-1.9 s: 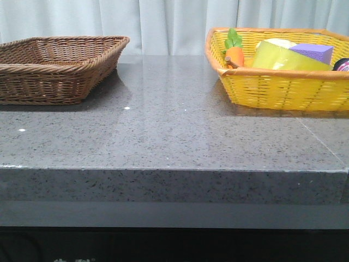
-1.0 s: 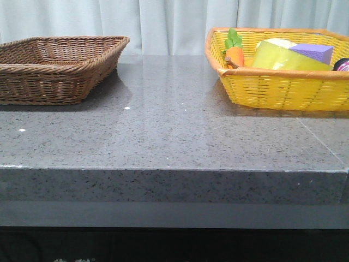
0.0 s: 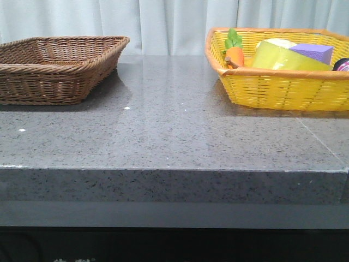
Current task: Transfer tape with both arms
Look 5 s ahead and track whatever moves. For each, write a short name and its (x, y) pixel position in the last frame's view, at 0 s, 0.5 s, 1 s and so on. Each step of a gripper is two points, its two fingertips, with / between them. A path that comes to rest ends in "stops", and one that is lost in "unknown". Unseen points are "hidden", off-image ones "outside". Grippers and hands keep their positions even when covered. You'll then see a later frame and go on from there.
yellow tape roll: (291, 66) (291, 66) (291, 66) (291, 66) (291, 66) (291, 66) (291, 66) (291, 64) (299, 20) (227, 13) (149, 48)
robot's right gripper: outside outside outside outside outside outside (266, 28)/(301, 35) (259, 56)/(278, 59) (267, 20)/(280, 23) outside (99, 74)/(117, 74)

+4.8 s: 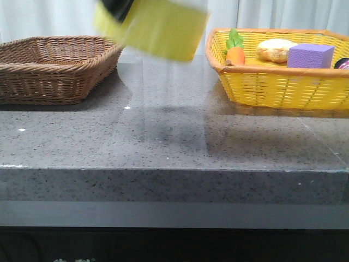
yellow tape roll: (151, 25) (146, 81) (142, 115) (141, 115) (141, 115) (141, 115) (141, 115) (141, 115) (141, 115) (141, 115) (143, 111)
robot's left gripper: outside outside outside outside outside outside outside outside outside/(5, 46) (81, 89)/(118, 83) (103, 103)/(119, 100)
robot's right gripper: (110, 1)/(129, 6) (106, 107)/(123, 105) (91, 88)/(121, 86) outside outside outside outside stops

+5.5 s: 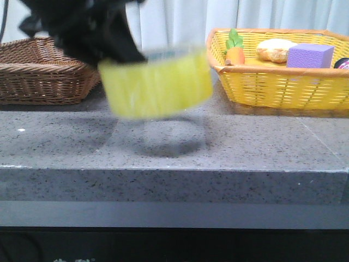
yellow tape roll: (156, 82) (135, 21) (59, 29) (41, 49) (43, 63) stops
robot's left gripper: (118, 73)/(130, 71) (96, 3)/(107, 1) outside (13, 52)/(24, 51) (8, 50)/(30, 47) (15, 42)/(18, 42) outside outside stops

